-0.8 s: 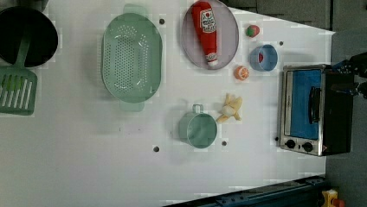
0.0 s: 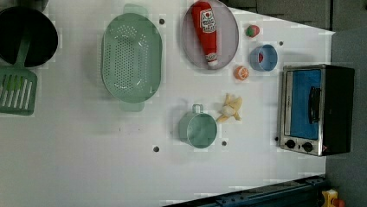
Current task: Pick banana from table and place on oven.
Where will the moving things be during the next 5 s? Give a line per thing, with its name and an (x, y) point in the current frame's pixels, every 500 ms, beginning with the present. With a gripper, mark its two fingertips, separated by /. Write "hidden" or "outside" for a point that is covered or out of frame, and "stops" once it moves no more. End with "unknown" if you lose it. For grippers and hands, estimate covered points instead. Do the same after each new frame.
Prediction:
yellow peeled toy banana: (231, 110) (231, 110) (231, 110) (231, 110) (231, 110) (231, 111) (248, 111) (294, 107) (344, 100) (348, 103) (350, 110)
black two-finger gripper: outside (279, 112)/(295, 133) (259, 103)/(273, 122) (241, 102)/(255, 119) (231, 104)/(243, 119) (230, 107)/(239, 116) (248, 105)/(255, 113) (296, 101)/(304, 109) (349, 93)/(357, 102) (352, 96)/(359, 105) (354, 103)/(360, 112)

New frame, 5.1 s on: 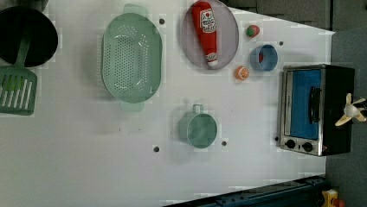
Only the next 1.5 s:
yellow peeled toy banana: (352, 112) (352, 114) (345, 112) (343, 112)

